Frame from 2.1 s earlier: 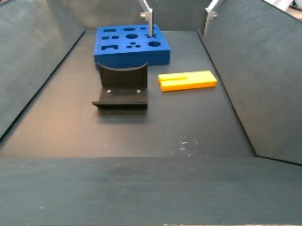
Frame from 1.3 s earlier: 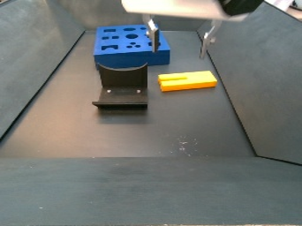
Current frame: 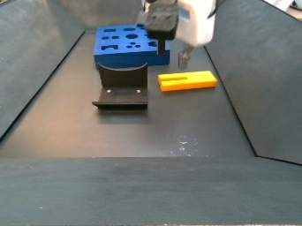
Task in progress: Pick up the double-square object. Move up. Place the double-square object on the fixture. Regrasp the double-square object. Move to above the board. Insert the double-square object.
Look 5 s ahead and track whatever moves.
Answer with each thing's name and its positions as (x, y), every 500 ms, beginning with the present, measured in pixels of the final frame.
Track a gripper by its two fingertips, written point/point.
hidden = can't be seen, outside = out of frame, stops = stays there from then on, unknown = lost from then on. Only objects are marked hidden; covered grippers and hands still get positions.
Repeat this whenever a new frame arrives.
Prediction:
yellow double-square peg: (187, 81) (187, 81) (187, 81) (188, 82) (188, 81) (188, 82) (190, 71) (191, 60) (194, 43) (197, 26) (194, 19)
gripper: (162, 55)/(180, 68) (166, 66)/(174, 82) (170, 74)/(170, 90) (170, 79)/(169, 86) (169, 78)/(169, 85) (170, 79)/(169, 86) (170, 69)/(170, 76) (171, 56)/(171, 63) (172, 41)/(172, 47) (174, 24)/(174, 29) (169, 19)/(172, 25)

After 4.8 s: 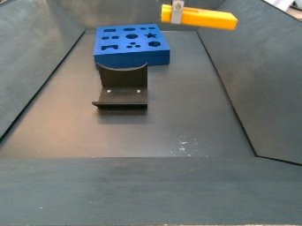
yellow double-square peg: (199, 17) (186, 22) (169, 23) (152, 23) (140, 15) (132, 9) (126, 10) (125, 18) (127, 36) (127, 57) (125, 68)
gripper: (174, 16)/(175, 21) (160, 22)/(167, 28) (145, 26)/(156, 31) (133, 27)/(148, 32) (124, 29)/(143, 33) (121, 29)/(141, 30) (117, 29)/(136, 29) (113, 30)/(132, 29) (118, 54)/(136, 53) (120, 74)/(136, 73) (111, 89)/(139, 89)

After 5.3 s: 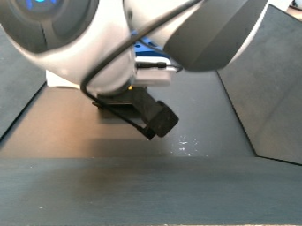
gripper: (106, 85)/(140, 85) (101, 67)/(139, 67) (96, 46)/(136, 45) (93, 12)/(133, 10) outside outside outside outside outside (100, 7)/(140, 3) (104, 32)/(140, 29)

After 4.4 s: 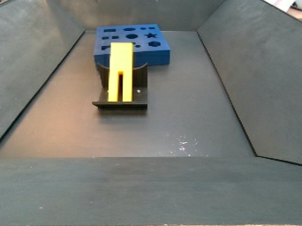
yellow double-square peg: (121, 72) (121, 72) (121, 72) (117, 63) (111, 48) (104, 33) (97, 18) (89, 4) (114, 0) hidden hidden
gripper: (99, 1)/outside (103, 28)/(140, 24) (105, 47)/(140, 44) (116, 56)/(131, 55) (105, 35)/(121, 35) (96, 13)/(113, 13) outside outside outside outside outside

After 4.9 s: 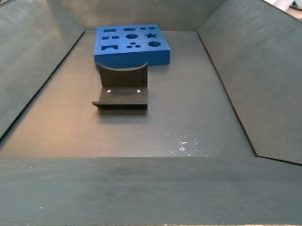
yellow double-square peg: hidden hidden hidden hidden (137, 0) (133, 0) (126, 0) (120, 0) (116, 0) (111, 1) (108, 3)

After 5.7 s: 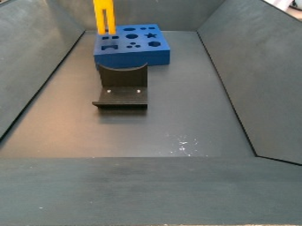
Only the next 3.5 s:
yellow double-square peg: (104, 9) (105, 12) (106, 14) (106, 15) (106, 16) (109, 16) (108, 20) (109, 27)
gripper: outside outside outside outside outside outside (99, 3)/(112, 3) (101, 16)/(113, 16)

